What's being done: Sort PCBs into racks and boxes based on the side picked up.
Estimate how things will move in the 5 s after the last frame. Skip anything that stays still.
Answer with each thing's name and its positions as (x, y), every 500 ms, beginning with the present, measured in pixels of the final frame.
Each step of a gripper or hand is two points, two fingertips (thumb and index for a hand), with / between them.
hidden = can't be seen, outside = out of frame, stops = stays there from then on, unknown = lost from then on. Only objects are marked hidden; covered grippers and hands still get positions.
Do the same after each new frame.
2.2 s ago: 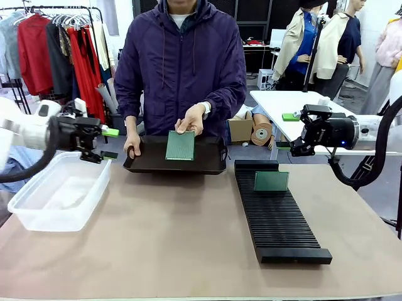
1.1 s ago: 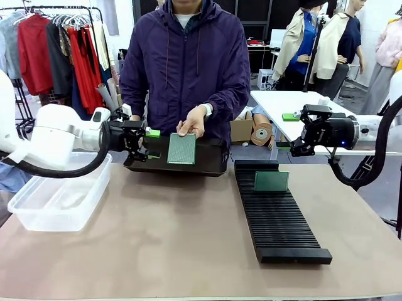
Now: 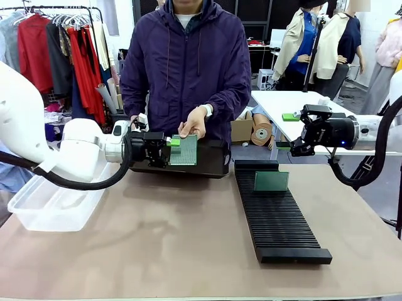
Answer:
green circuit board: (183, 150) (185, 150) (185, 151) (185, 151) (185, 151) (185, 151) (185, 151) (185, 151) (185, 151) (182, 151) (167, 149)
hand on the right: (182, 137)/(189, 139) (183, 137)/(190, 139) (183, 137)/(190, 139) (183, 138)/(190, 139) (183, 138)/(190, 140) (189, 137)/(193, 140) (217, 140)/(219, 151) (228, 146)/(225, 157) (226, 148)/(220, 157) stops
robot's left gripper: (180, 146)/(180, 161) (185, 146)/(185, 157) (186, 151)/(186, 154) (187, 152)/(187, 152) (186, 152)/(186, 153) (186, 152)/(186, 153) (186, 152)/(186, 153) (186, 152)/(186, 153) (186, 152)/(186, 153) (186, 153)/(186, 153) (173, 147)/(173, 148)

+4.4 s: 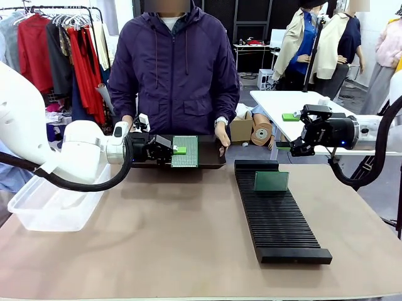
green circuit board: (185, 151) (170, 150) (150, 150) (109, 157) (79, 156) (71, 157) (71, 162) (78, 172) (81, 178) (82, 181) (82, 185)
black tray: (174, 151) (177, 152) (179, 153) (182, 155) (185, 154) stops
hand on the left: (134, 150)/(128, 152) (137, 151)/(130, 153) (139, 151)/(133, 153) (144, 154)/(138, 156) (148, 153)/(141, 156) (148, 152)/(141, 154) stops
hand on the right: (226, 146)/(220, 156) (228, 148)/(222, 157) (230, 149)/(224, 158) (235, 152)/(229, 161) (237, 151)/(231, 159) stops
robot's left gripper: (186, 152)/(186, 153) (176, 148)/(176, 148) (153, 151)/(153, 152) (116, 156)/(115, 157) (82, 157)/(82, 158) (68, 154)/(68, 154) (73, 164)/(72, 164) (80, 172)/(80, 172) (83, 180)/(82, 180) (85, 184)/(84, 184) (88, 182)/(82, 185)

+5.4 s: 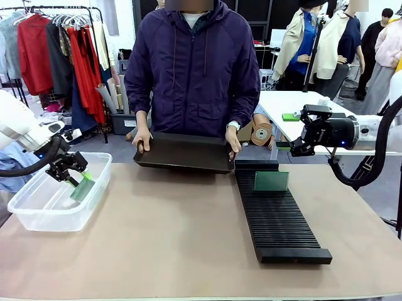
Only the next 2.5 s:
green circuit board: (82, 190) (79, 198) stops
robot's left gripper: (90, 180)/(78, 185) (88, 169)/(69, 176) (87, 166)/(67, 173) (87, 166)/(67, 173) (88, 162)/(68, 171) (91, 144)/(80, 159)

